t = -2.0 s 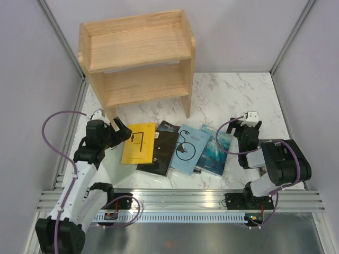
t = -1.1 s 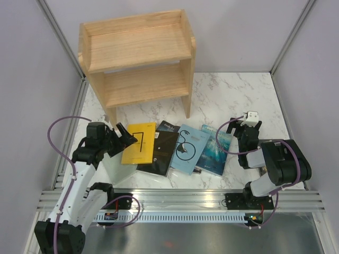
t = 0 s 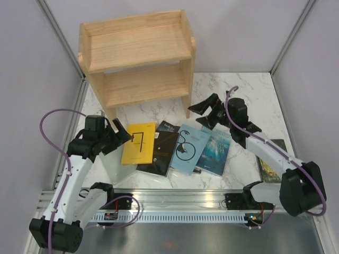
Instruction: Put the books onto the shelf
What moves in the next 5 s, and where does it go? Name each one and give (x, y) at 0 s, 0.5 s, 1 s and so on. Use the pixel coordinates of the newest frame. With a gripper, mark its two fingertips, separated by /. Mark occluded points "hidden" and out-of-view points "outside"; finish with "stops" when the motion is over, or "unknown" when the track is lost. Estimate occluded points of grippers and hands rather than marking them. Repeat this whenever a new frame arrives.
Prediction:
yellow book: (139, 143) (139, 143) (139, 143) (137, 144) (142, 146) (155, 146) (155, 137) (152, 126) (146, 114) (143, 108) (142, 106)
black book: (158, 153) (158, 153) (158, 153) (155, 155) (153, 157) (154, 157) (152, 156) stops
robot's left gripper: (117, 147)/(131, 137) (115, 149)/(129, 140) (117, 155)/(131, 146) (120, 157)/(134, 148) (121, 153)/(134, 143) (126, 143)/(138, 136) (143, 135)/(148, 130) (148, 129)/(148, 128) (138, 113)/(139, 112) (136, 107)/(137, 106) (136, 106)/(137, 105)
robot's right gripper: (189, 108)/(196, 119) (153, 121)/(165, 126) (148, 119)/(163, 123) (145, 128)/(153, 130) (148, 128)/(148, 128) (166, 123)/(166, 123) (169, 110)/(169, 110) (165, 109)/(165, 109) (168, 108)/(169, 117) (168, 125)/(173, 134) (160, 120)/(162, 127)

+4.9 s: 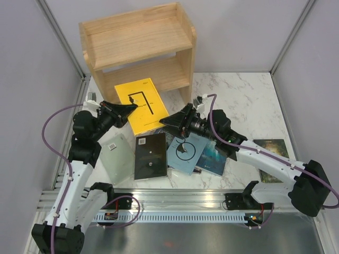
yellow book: (142, 106) (143, 103) (153, 94) (166, 70) (164, 48) (165, 42) (168, 40) (168, 39) (167, 38) (166, 36) (165, 36)
robot's left gripper: (136, 106)/(136, 105) (138, 105)/(138, 104) (132, 106)/(136, 98) (124, 111)/(133, 103) (123, 114)/(133, 106) (121, 114)/(132, 107) (122, 115)/(133, 108) (122, 116)/(133, 109) (122, 116)/(133, 109) (123, 115)/(134, 108) (124, 120)/(135, 113)
robot's right gripper: (160, 120)/(163, 127) (155, 116)/(156, 117) (163, 107)/(164, 108) (175, 88)/(176, 89) (176, 53)/(176, 55) (177, 45)/(177, 47) (183, 40)/(183, 60) (185, 50)/(185, 55) (182, 51)/(182, 55) (176, 46)/(176, 49) (180, 57)/(183, 74)

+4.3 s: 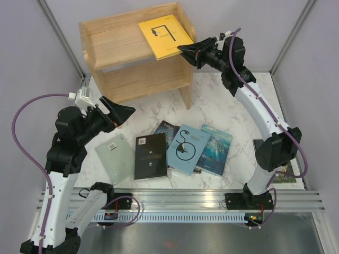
black book: (151, 156) (151, 156) (151, 156) (151, 156) (151, 154) (154, 153) (156, 150) (152, 140) (149, 130) (145, 113) (141, 95)
teal ocean book: (212, 150) (212, 150) (212, 150) (213, 150) (217, 150) (221, 151) stops
robot's left gripper: (123, 116)/(134, 108) (123, 116)/(135, 109) (131, 144)/(143, 136) (134, 162)/(146, 152) (144, 166)/(153, 155) (144, 166)/(152, 155) (139, 143)/(147, 135) (132, 134)/(142, 129) (136, 118)/(136, 118) (133, 104)/(133, 103) (130, 87)/(130, 86)
robot's right gripper: (179, 47)/(179, 51) (177, 46)/(178, 64) (174, 106)/(185, 116) (156, 149)/(169, 153) (153, 152)/(163, 154) (159, 153)/(161, 153) (160, 146)/(162, 146) (158, 131)/(159, 132) (156, 126)/(156, 127) (155, 115)/(154, 123) (161, 109)/(158, 117)

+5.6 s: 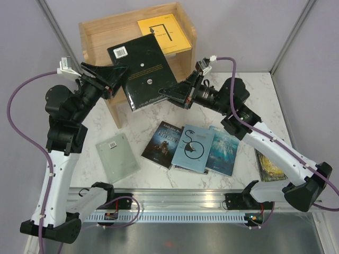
black book: (143, 72) (168, 40) (168, 37) (170, 38) (170, 38) (167, 34) (164, 32) stops
robot's left gripper: (125, 74)/(126, 65) (117, 77)/(122, 67) (119, 82)/(124, 73) (120, 85)/(126, 77) (121, 90)/(128, 82) (119, 91)/(126, 83) (120, 92)/(128, 84) (132, 119)/(141, 113) (159, 143)/(167, 137) (168, 149)/(177, 143) (177, 152)/(184, 146)
robot's right gripper: (160, 90)/(160, 92) (177, 55)/(177, 58) (177, 47)/(178, 51) (183, 50)/(185, 66) (184, 58)/(184, 59) (177, 54)/(177, 55) (172, 49)/(172, 50) (188, 79)/(192, 89) (204, 140)/(217, 149) (202, 144)/(212, 153) (197, 142)/(200, 147)

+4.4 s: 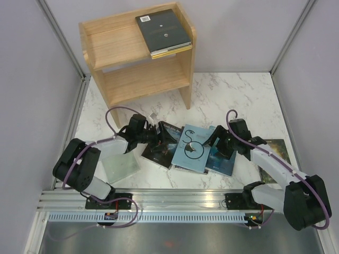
light blue book: (193, 149) (189, 148) (185, 148) (180, 143) (175, 133) (170, 107) (168, 89) (166, 79) (162, 58) (164, 41) (165, 40)
robot's left gripper: (168, 148)/(176, 142) (177, 152)/(184, 146) (179, 152)/(182, 149) (175, 151)/(176, 151) (171, 137)/(172, 137) (165, 110)/(166, 110) (166, 94)/(167, 94) (166, 87)/(166, 86) (151, 79)/(156, 72) (122, 90)/(131, 86) (118, 93)/(129, 88)
robot's right gripper: (203, 146)/(214, 154) (198, 142)/(201, 146) (196, 146)/(198, 149) (192, 143)/(198, 150) (193, 126)/(200, 134) (197, 109)/(201, 117) (195, 102)/(198, 110) (181, 94)/(182, 95) (170, 73)/(170, 74) (174, 52)/(174, 53) (176, 49)/(176, 50)

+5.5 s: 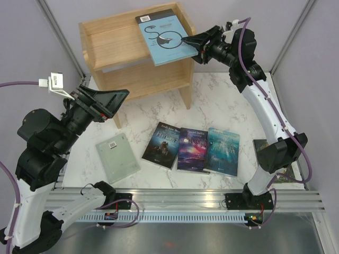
light blue book: (168, 40) (168, 40) (168, 40) (166, 39) (163, 35) (159, 30) stops
robot's left gripper: (118, 94)/(128, 89) (119, 95)/(129, 90) (121, 95)/(132, 90) (123, 95)/(134, 90) (122, 95)/(133, 89) (121, 94)/(134, 88) (120, 94)/(133, 88) (117, 96)/(129, 91) (123, 101)/(137, 96) (155, 132)/(171, 129) (172, 154)/(185, 150)
robot's right gripper: (183, 39)/(183, 48) (184, 39)/(185, 54) (188, 46)/(189, 57) (187, 51)/(187, 54) (184, 48)/(184, 50) (178, 44)/(178, 45) (177, 42)/(177, 44) (182, 38)/(183, 48) (203, 50)/(206, 64) (202, 118)/(215, 128) (210, 150)/(226, 158)

